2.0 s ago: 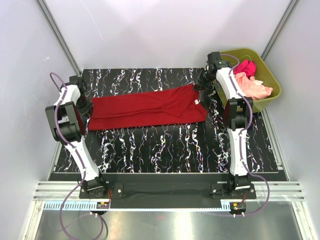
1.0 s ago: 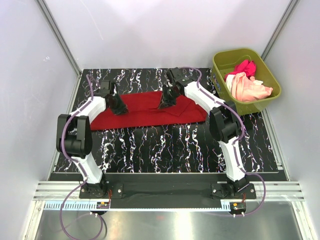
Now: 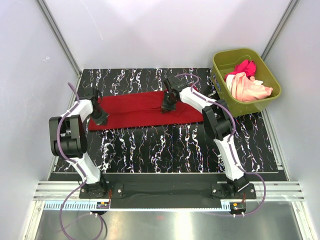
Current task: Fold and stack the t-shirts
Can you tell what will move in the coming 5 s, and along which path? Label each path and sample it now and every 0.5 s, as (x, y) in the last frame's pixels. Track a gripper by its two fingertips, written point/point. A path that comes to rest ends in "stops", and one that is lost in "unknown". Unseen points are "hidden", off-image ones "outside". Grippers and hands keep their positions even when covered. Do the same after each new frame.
robot's left gripper: (105, 124)/(105, 124) (95, 135)/(95, 135) (89, 123)/(89, 123) (92, 131)/(92, 131) (87, 136)/(87, 136) (89, 120)/(90, 119) (92, 129)/(93, 129) (90, 135)/(90, 135) (91, 139)/(91, 139) (97, 141)/(100, 138) (98, 126)/(105, 122)
robot's right gripper: (162, 112)/(162, 112) (159, 102)/(159, 102) (160, 103)/(162, 104) (160, 103)/(160, 103) (159, 103)/(159, 103) (157, 102)/(159, 103) (164, 95)/(169, 96) (185, 105)/(190, 106) (193, 105)/(197, 106) (192, 99)/(200, 100) (189, 99)/(198, 101)

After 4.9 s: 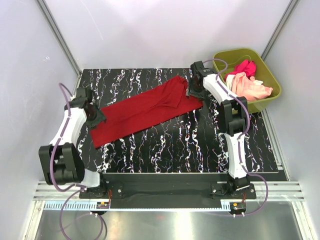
dark red t-shirt: (146, 110) (146, 110) (149, 111) (159, 115) (159, 116) (159, 116) (159, 116) (159, 116) (159, 115) (162, 117) (167, 122)
robot's left gripper: (97, 127)/(103, 123) (109, 132)/(115, 129) (118, 136)/(125, 134) (164, 140)/(172, 139) (132, 127)/(140, 124) (117, 138)/(126, 135) (115, 140)/(125, 137) (118, 143)/(127, 140) (124, 146)/(130, 144) (133, 151)/(134, 150) (142, 159)/(144, 159)
robot's right gripper: (189, 99)/(198, 101) (189, 102)/(196, 104) (188, 93)/(196, 96) (186, 86)/(196, 88) (183, 85)/(196, 89) (168, 95)/(179, 98) (164, 93)/(176, 95) (168, 95)/(183, 96) (169, 144)/(181, 147) (162, 156)/(171, 159) (183, 166)/(183, 166)

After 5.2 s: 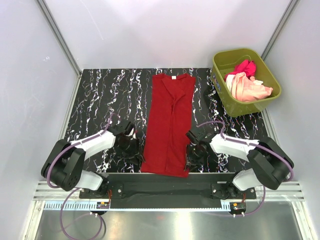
dark red t-shirt: (169, 125) (169, 125) (169, 125) (169, 125) (170, 123) (171, 109) (171, 106) stops
robot's left gripper: (138, 163)/(144, 161) (139, 165)/(147, 163) (142, 168)/(147, 166) (144, 170)/(144, 170) (144, 167)/(144, 167) (154, 115)/(154, 115) (152, 109)/(152, 109) (153, 107)/(153, 107) (152, 105)/(153, 105) (142, 100)/(148, 97) (152, 119)/(154, 118)
robot's right gripper: (185, 169)/(189, 170) (185, 172)/(191, 174) (185, 174)/(190, 175) (189, 175)/(189, 175) (188, 169)/(188, 169) (190, 124)/(190, 124) (192, 109)/(192, 109) (191, 109)/(191, 109) (191, 107)/(191, 107) (193, 100)/(200, 102) (165, 112)/(173, 113)

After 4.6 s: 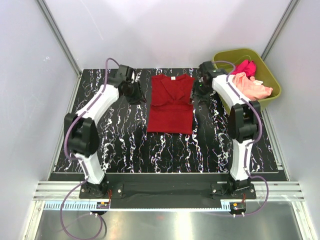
dark red t-shirt: (171, 104) (171, 104) (171, 102) (171, 100) (171, 99) (171, 101) (168, 118) (166, 124) (166, 125) (166, 125) (164, 127)
robot's left gripper: (142, 104)/(146, 102) (153, 118)/(155, 117) (153, 121)/(155, 120) (154, 122)/(156, 121) (157, 115)/(159, 115) (155, 122)/(157, 122) (150, 146)/(151, 146) (153, 146)/(154, 146) (150, 155)/(150, 155) (148, 155)/(149, 155) (144, 158)/(146, 157)
robot's right gripper: (189, 103)/(197, 105) (167, 114)/(176, 115) (170, 110)/(180, 110) (176, 82)/(189, 83) (181, 103)/(184, 103) (189, 123)/(189, 123) (192, 144)/(193, 144) (172, 142)/(173, 142) (161, 157)/(161, 157) (176, 158)/(176, 158) (191, 163)/(191, 163)

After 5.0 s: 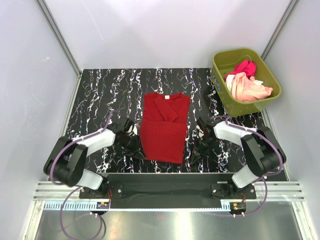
dark red t-shirt: (164, 127) (163, 127) (163, 127) (163, 126) (162, 125) (162, 125) (162, 125) (162, 125) (162, 126) (165, 139) (166, 144)
robot's left gripper: (144, 158)/(146, 157) (149, 118)/(150, 118) (145, 122)/(148, 121) (127, 132)/(136, 130) (129, 157)/(136, 152) (132, 156)/(137, 151) (135, 155)/(136, 153) (136, 154)/(136, 154) (134, 155)/(134, 155) (137, 174)/(137, 174) (142, 165)/(142, 165)
robot's right gripper: (191, 162)/(191, 162) (181, 127)/(182, 127) (184, 121)/(184, 121) (188, 123)/(199, 128) (180, 159)/(186, 165) (181, 155)/(185, 160) (182, 153)/(185, 158) (177, 154)/(181, 160) (180, 155)/(180, 155) (184, 176)/(184, 176) (186, 173)/(186, 173)

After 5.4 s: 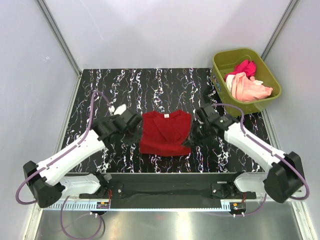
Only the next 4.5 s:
dark red t-shirt: (166, 134) (165, 130) (165, 127) (166, 125) (166, 124) (166, 124) (167, 124) (167, 124) (152, 116) (129, 105)
robot's left gripper: (139, 139)/(139, 139) (138, 122)/(138, 122) (145, 109)/(145, 109) (142, 104)/(146, 103) (138, 101)/(144, 101) (140, 110)/(150, 110) (141, 110)/(152, 111) (145, 114)/(155, 113) (154, 114)/(154, 114) (121, 99)/(121, 99)
robot's right gripper: (183, 146)/(183, 146) (183, 132)/(183, 132) (186, 121)/(186, 121) (186, 109)/(190, 112) (185, 111)/(192, 115) (183, 113)/(194, 118) (183, 114)/(193, 119) (184, 113)/(195, 118) (187, 114)/(198, 119) (188, 118)/(198, 124)

